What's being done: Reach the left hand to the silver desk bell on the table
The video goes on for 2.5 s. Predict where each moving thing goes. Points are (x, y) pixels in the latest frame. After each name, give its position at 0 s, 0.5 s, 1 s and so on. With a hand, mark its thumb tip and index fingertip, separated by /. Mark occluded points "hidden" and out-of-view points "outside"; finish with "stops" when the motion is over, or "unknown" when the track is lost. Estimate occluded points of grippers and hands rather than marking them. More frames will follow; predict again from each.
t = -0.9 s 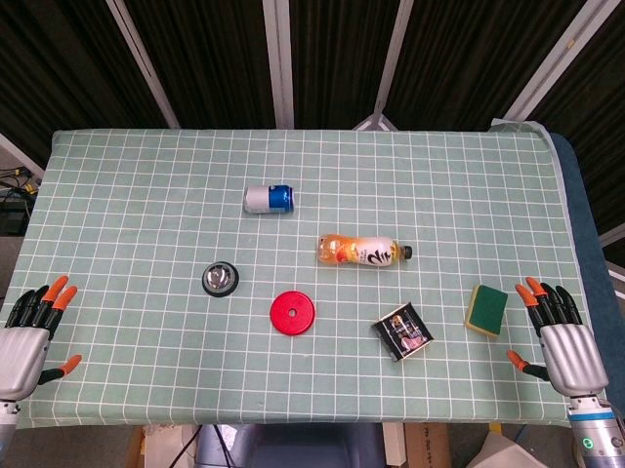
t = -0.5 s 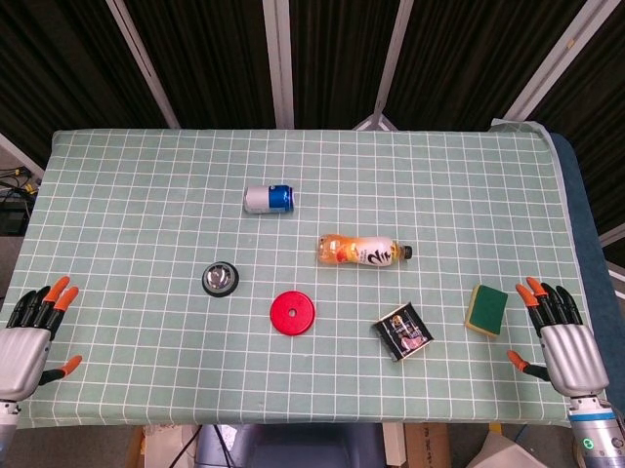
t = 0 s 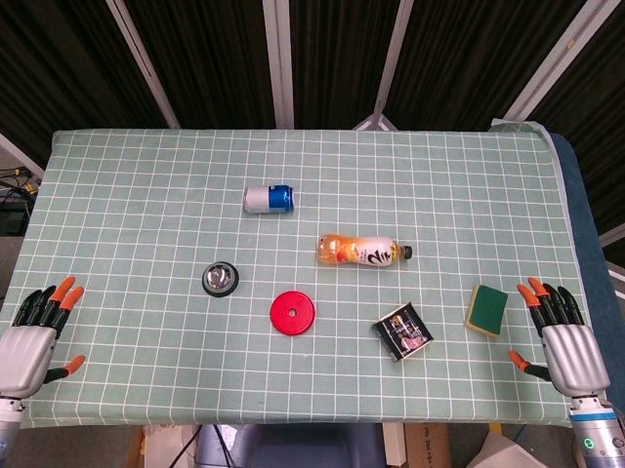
left robot hand: (83, 357)/(82, 289) (127, 317)/(141, 270) (189, 302)/(211, 263) (197, 302)/(218, 266) (197, 306)/(218, 268) (200, 300)/(217, 242)

